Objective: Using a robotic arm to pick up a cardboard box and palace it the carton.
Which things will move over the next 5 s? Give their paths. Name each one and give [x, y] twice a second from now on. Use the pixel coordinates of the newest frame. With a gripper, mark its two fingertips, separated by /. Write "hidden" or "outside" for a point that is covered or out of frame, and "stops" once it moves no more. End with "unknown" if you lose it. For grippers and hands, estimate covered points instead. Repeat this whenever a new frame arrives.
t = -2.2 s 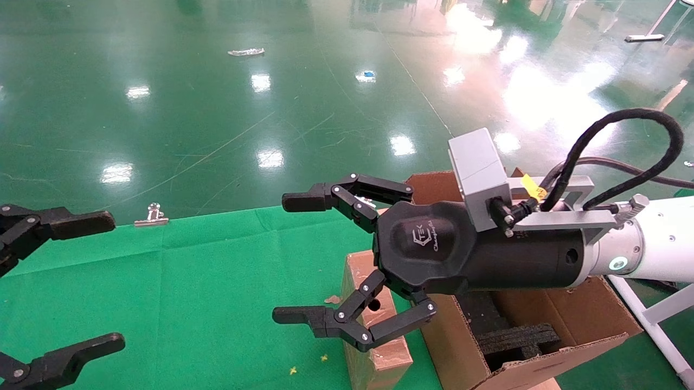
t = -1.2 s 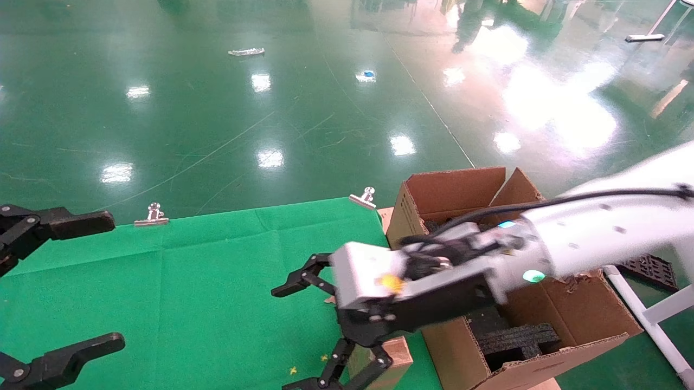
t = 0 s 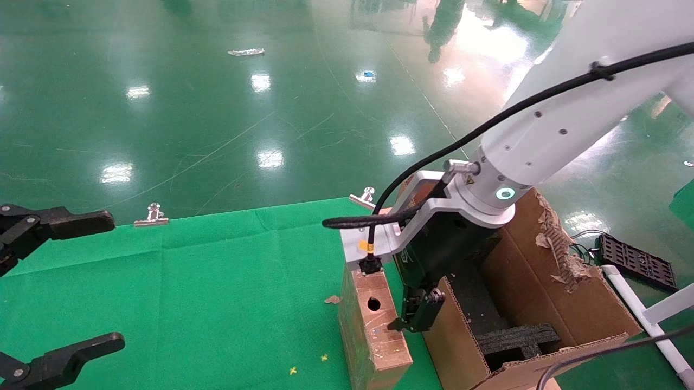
small brown cardboard box: [373, 323] [373, 323] [373, 323] [373, 323] [378, 322] [382, 322] [446, 254] [526, 169] [551, 163] [542, 210] [532, 257]
robot's left gripper: outside/[25, 274] outside/[25, 274] outside/[25, 274] outside/[25, 274] outside/[27, 275] [46, 371]/[42, 285] [59, 339]/[56, 305] [60, 325]/[60, 317] [60, 324]/[60, 318] [60, 335]/[58, 309] [50, 364]/[45, 289]
robot's right gripper: [383, 325]/[369, 272] [388, 323]/[386, 271] [364, 321]/[390, 287] [356, 331]/[386, 300] [366, 342]/[393, 312] [374, 338]/[392, 317] [379, 219]/[386, 211] [506, 121]/[514, 117] [546, 208]/[554, 205] [546, 250]/[554, 248] [540, 270]/[548, 269]

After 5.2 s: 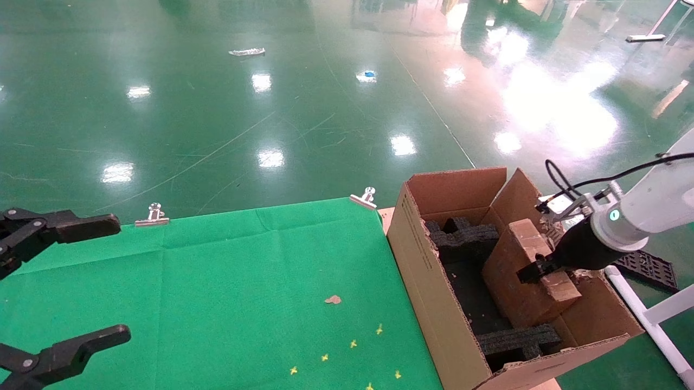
small brown cardboard box: [528, 275] [518, 284] [518, 285] [516, 288] [503, 292] stops
robot's left gripper: [43, 377]/[38, 282] outside/[27, 275] stops
robot's right gripper: [533, 279]/[540, 277] [515, 291]/[521, 289] [517, 296]/[524, 293] [515, 298]/[532, 292] [512, 300]/[539, 289] [499, 247]/[530, 235] [502, 145]/[535, 130] [446, 149]/[473, 132] [370, 183]/[390, 158] [320, 220]/[334, 180] [293, 277]/[301, 208]

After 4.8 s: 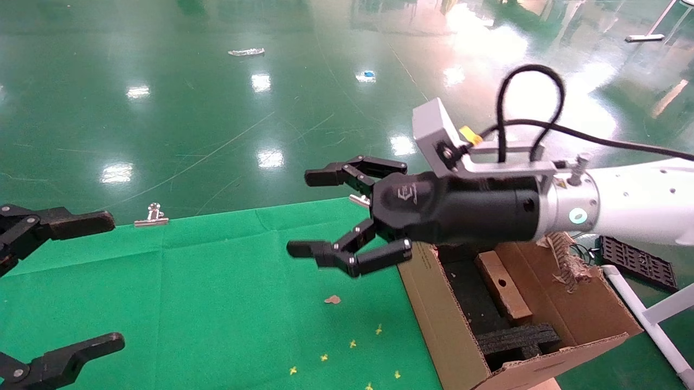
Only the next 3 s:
robot's right gripper: [301, 250]/[311, 195] [289, 317]/[292, 229] [289, 323]/[292, 231] [289, 318]/[292, 229] stops

